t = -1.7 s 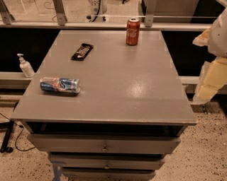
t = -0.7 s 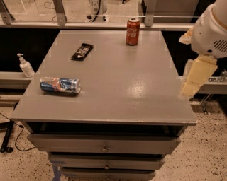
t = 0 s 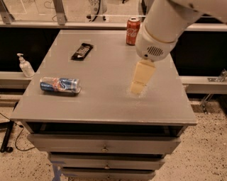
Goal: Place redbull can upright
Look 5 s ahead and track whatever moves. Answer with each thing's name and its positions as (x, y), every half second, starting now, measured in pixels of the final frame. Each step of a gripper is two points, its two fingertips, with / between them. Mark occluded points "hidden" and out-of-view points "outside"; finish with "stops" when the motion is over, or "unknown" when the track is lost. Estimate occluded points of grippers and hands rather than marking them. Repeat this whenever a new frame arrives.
blue and silver Red Bull can: (60, 85) (60, 85) (60, 85) (60, 85) (60, 85) (60, 85) (62, 84) (64, 82) (64, 78) (64, 70) (70, 56)
robot gripper with yellow fingers: (134, 95)/(138, 43) (110, 94)/(115, 45) (85, 93)/(92, 47) (68, 97)/(76, 55) (55, 97)/(65, 60) (45, 95)/(57, 63) (46, 93)/(55, 69) (50, 89)/(56, 73) (49, 84)/(54, 69) (48, 75)/(54, 60) (51, 57)/(57, 43)

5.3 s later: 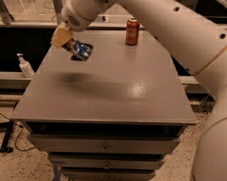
blue and silver Red Bull can: (73, 46) (81, 46) (94, 48) (105, 51) (109, 54) (110, 58) (113, 60) (115, 60) (116, 60) (117, 61) (120, 61)
robot gripper with yellow fingers: (54, 45)/(60, 32) (66, 43)/(71, 31) (82, 46)/(86, 33) (95, 49)/(99, 34) (99, 52)/(104, 37) (101, 55)/(106, 41) (105, 57)/(110, 43) (107, 57)/(113, 43) (108, 57)/(114, 44) (108, 60)/(118, 44) (107, 69)/(127, 44)

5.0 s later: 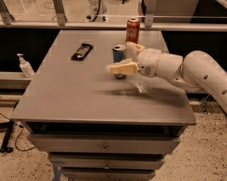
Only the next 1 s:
robot gripper with yellow fingers: (107, 69)/(127, 44) (118, 75)/(143, 43) (137, 76)/(165, 41)

